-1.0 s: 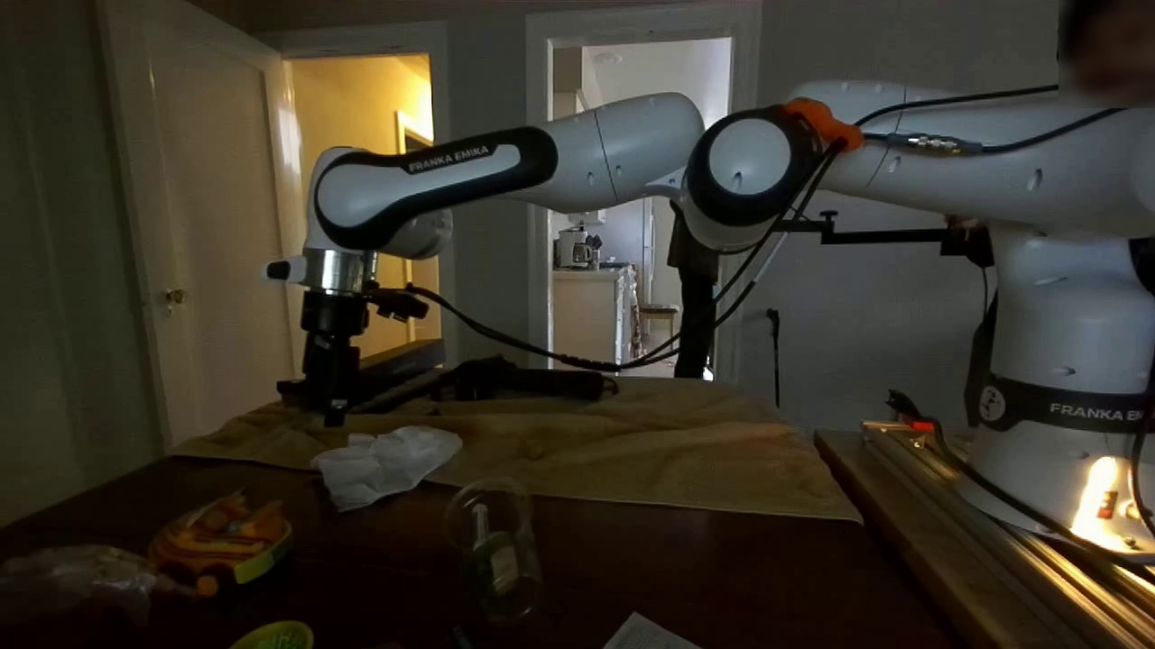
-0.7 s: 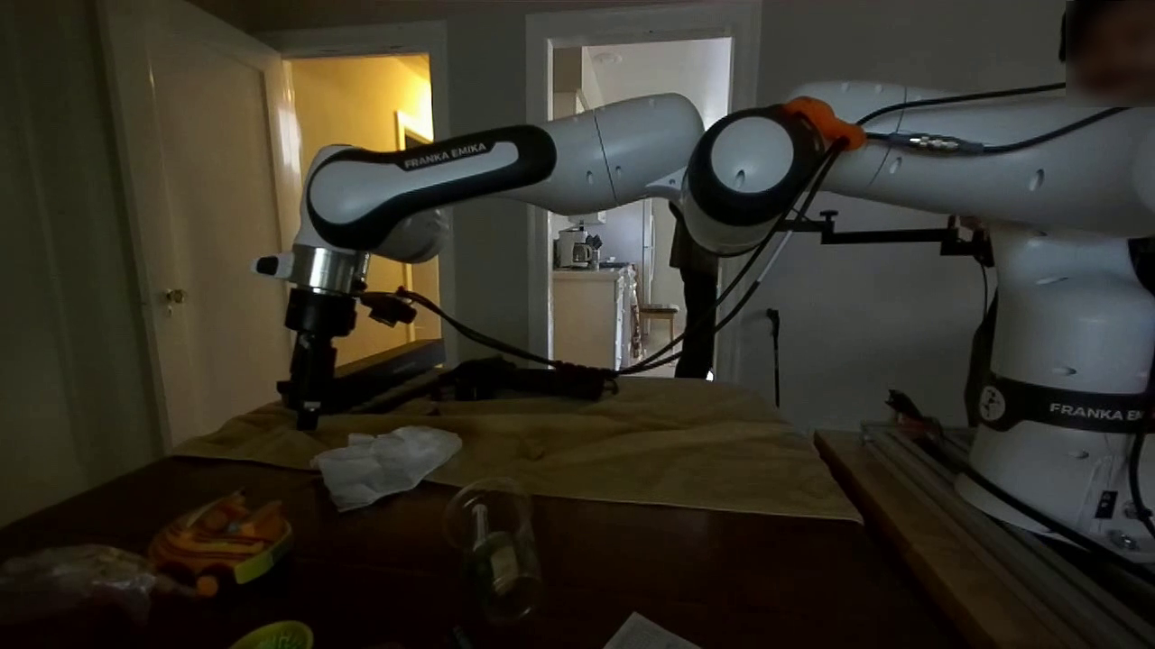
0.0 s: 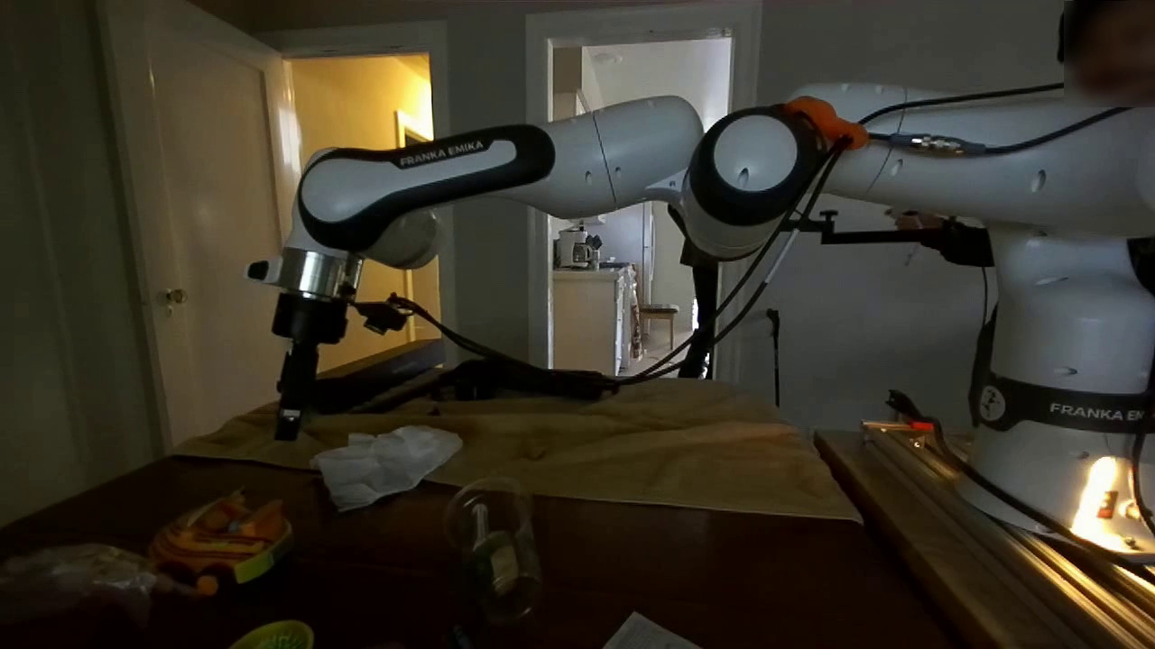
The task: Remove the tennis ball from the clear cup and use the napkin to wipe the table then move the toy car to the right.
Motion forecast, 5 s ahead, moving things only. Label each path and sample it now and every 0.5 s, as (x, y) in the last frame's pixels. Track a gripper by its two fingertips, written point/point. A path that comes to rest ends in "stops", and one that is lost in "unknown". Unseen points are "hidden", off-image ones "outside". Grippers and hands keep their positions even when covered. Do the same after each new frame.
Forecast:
orange and green toy car: (220, 544) (220, 544) (220, 544) (222, 546) (221, 546) (220, 546) (220, 546) (220, 546) (219, 547) (217, 549) (204, 565)
gripper: (290, 421)/(289, 439) (283, 444)/(263, 462) (223, 492)/(196, 518) (225, 497)/(197, 526) (251, 478)/(224, 515) (251, 479)/(221, 525) (253, 474)/(222, 521) (255, 478)/(220, 524) (257, 487)/(203, 533) (246, 506)/(198, 544) (244, 509)/(196, 547)

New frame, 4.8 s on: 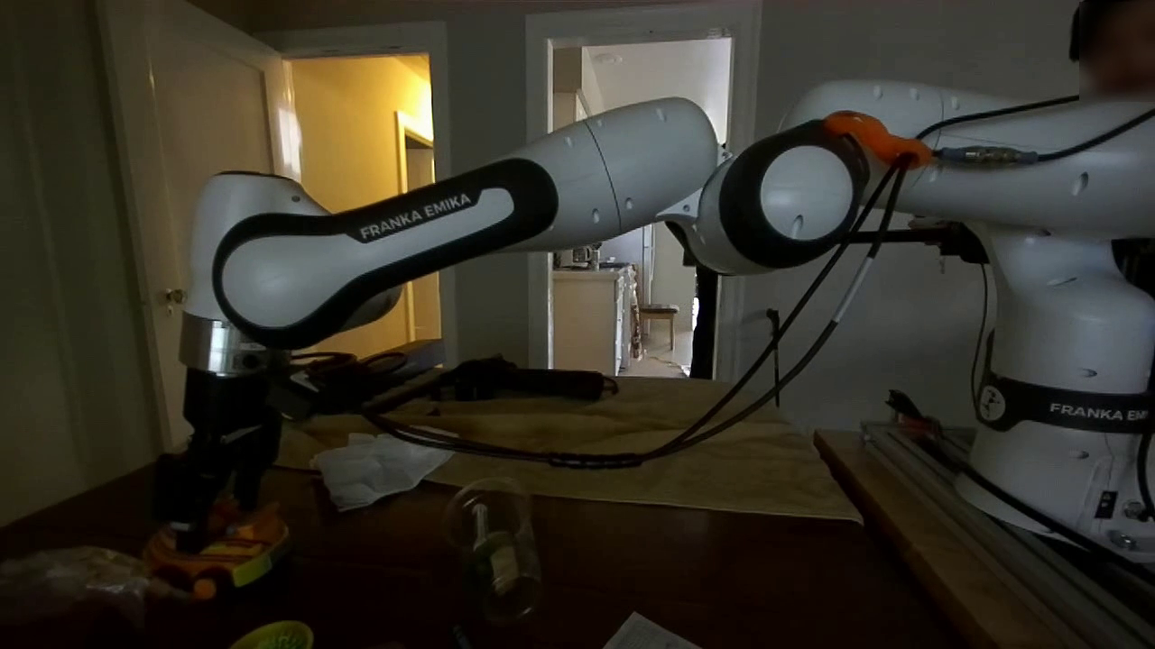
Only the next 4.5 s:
orange and green toy car: (215, 550) (188, 589) (175, 612) (167, 631) (162, 575) (215, 482) (282, 425) (349, 371) (309, 380) (310, 428)
clear plastic bag: (70, 586) (49, 602) (41, 607) (36, 609) (40, 600) (65, 597) stops
gripper: (246, 506)/(198, 544) (225, 532)/(177, 573) (208, 608)/outside (207, 615)/outside (189, 525)/(147, 576) (233, 430)/(186, 468) (304, 395)/(256, 421) (354, 342)/(313, 363) (307, 353)/(260, 373) (313, 393)/(263, 414)

